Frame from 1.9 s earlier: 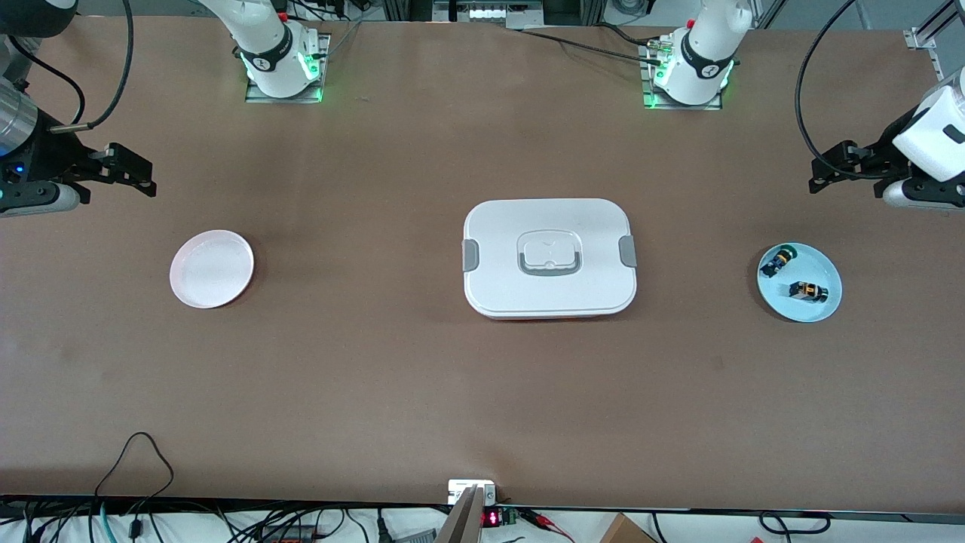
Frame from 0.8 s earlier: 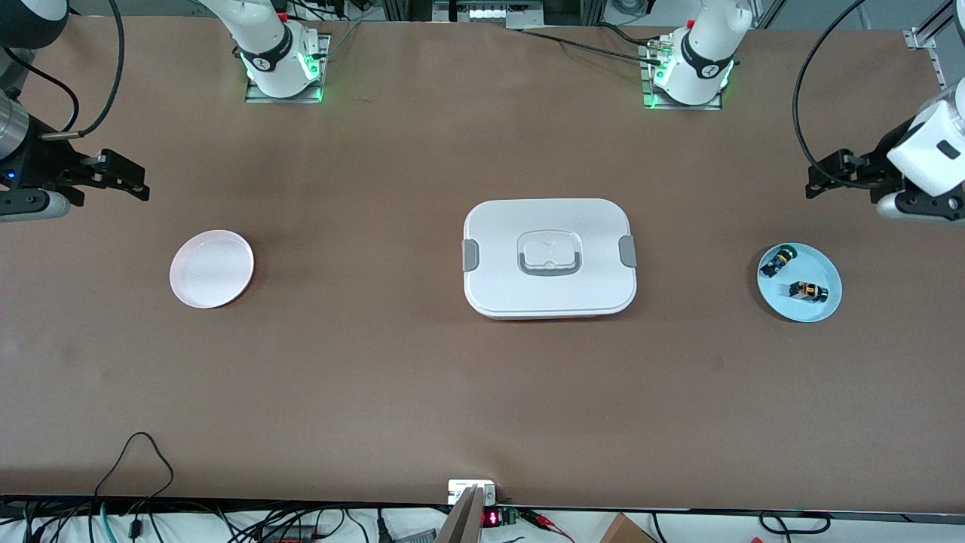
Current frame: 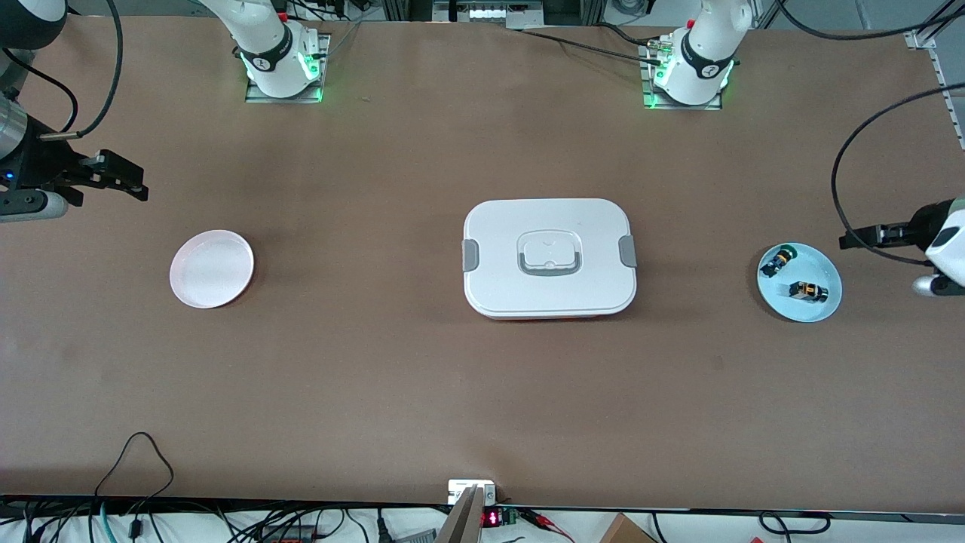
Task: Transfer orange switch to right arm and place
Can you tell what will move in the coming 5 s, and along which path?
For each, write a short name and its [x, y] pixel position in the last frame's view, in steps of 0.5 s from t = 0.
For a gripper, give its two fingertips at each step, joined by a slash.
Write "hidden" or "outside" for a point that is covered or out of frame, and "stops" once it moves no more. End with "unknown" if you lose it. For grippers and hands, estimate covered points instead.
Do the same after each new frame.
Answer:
orange and black switch: [810, 291] [810, 291] [810, 291] [810, 291] [808, 289] [804, 285] [802, 281] [805, 261] [776, 257] [706, 259] [632, 261]
robot's left gripper: [842, 243]/[892, 242] [821, 270]/[866, 274] [807, 279]/[851, 287] [799, 288]/[841, 296] [797, 290]/[839, 297] [791, 288]/[832, 296] [791, 285]/[821, 291] [802, 259]/[830, 269] [769, 246]/[790, 267] [685, 237]/[688, 273] [623, 243]/[621, 286]
robot's right gripper: [83, 200]/[143, 196] [83, 200]/[142, 196] [84, 202]/[143, 198] [84, 202]/[143, 198] [84, 202]/[143, 198] [84, 202]/[143, 198] [84, 202]/[143, 198] [84, 202]/[144, 198] [79, 215]/[140, 210] [99, 232]/[157, 226] [159, 248]/[211, 235]

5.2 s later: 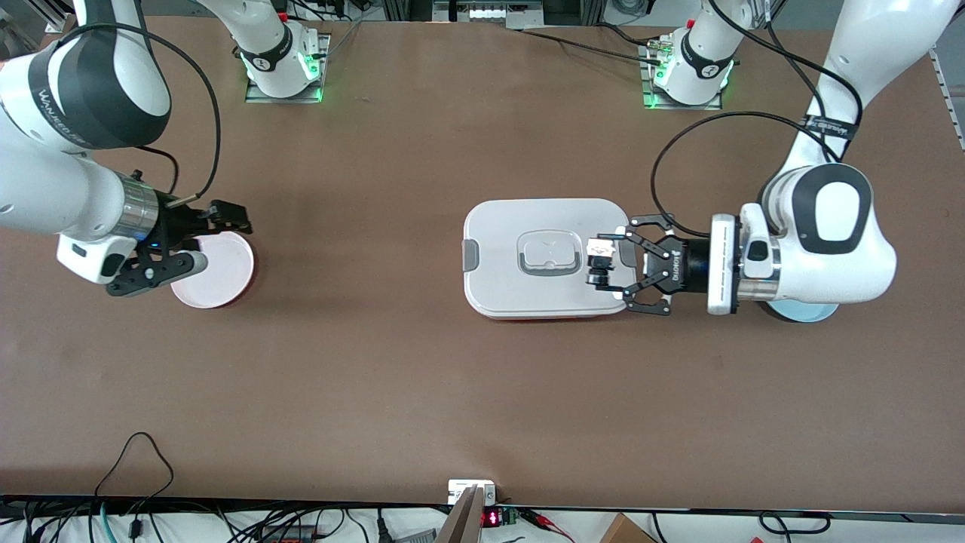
orange and black switch: [600, 262] [533, 245] [526, 237] [526, 237] [526, 237] [526, 237] [526, 237] [526, 237] [526, 236] [524, 236] [519, 240]
robot's left gripper: [595, 240]/[593, 284] [530, 226]/[531, 271] [523, 218]/[523, 261] [523, 218]/[523, 261] [522, 217]/[523, 261] [522, 218]/[523, 261] [522, 217]/[522, 261] [522, 217]/[522, 261] [521, 217]/[522, 260] [521, 217]/[522, 260] [528, 211]/[528, 267]
robot's right gripper: [203, 245]/[250, 228] [311, 242]/[334, 228] [401, 253]/[404, 244] [473, 260]/[471, 252] [511, 251]/[509, 246] [531, 246]/[529, 239] [536, 246]/[536, 241] stops

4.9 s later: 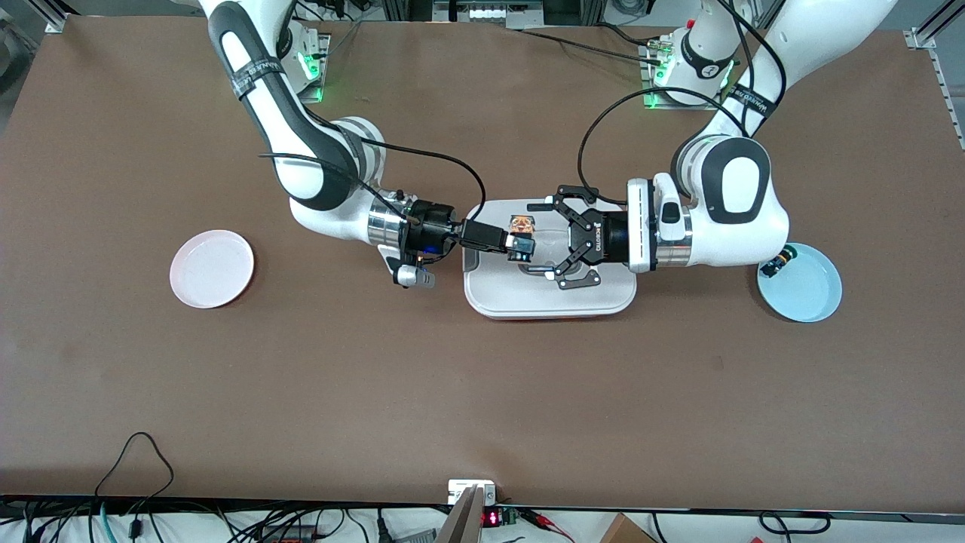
orange and black switch: [522, 238] [501, 250] [445, 255] [360, 244] [293, 228] [241, 218] [196, 226] [179, 246] [206, 256] [216, 266] [216, 270]
robot's left gripper: [527, 211]/[528, 268] [555, 204]/[552, 261] [596, 185]/[590, 241] [658, 174]/[659, 226] [725, 192]/[752, 235] [781, 210]/[828, 247] [817, 253]/[881, 268] [808, 200]/[871, 207] [805, 192]/[869, 198] stops
robot's right gripper: [535, 250]/[535, 247] [515, 264]/[514, 261] [473, 268]/[470, 264] [380, 251]/[374, 245] [306, 225]/[301, 217] [249, 212]/[255, 202] [186, 233]/[202, 225] [169, 250]/[188, 244] [197, 264]/[215, 260] [209, 274]/[225, 271] [207, 278]/[223, 276]

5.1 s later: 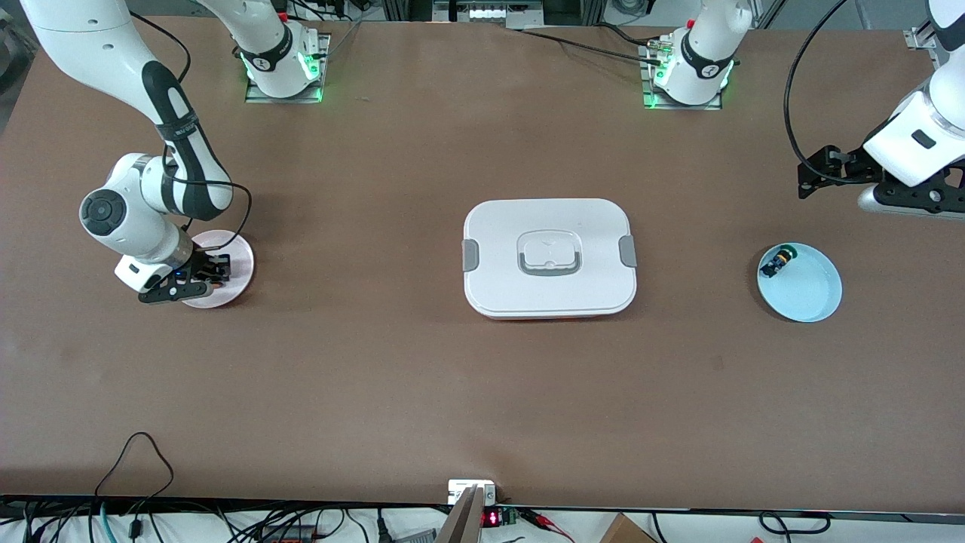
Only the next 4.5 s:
robot's right gripper: [206, 279]/[223, 277] [181, 279]/[224, 271] [130, 251]/[181, 240] [122, 181]/[179, 172] [133, 188]/[190, 176] [134, 195]/[190, 183] stops

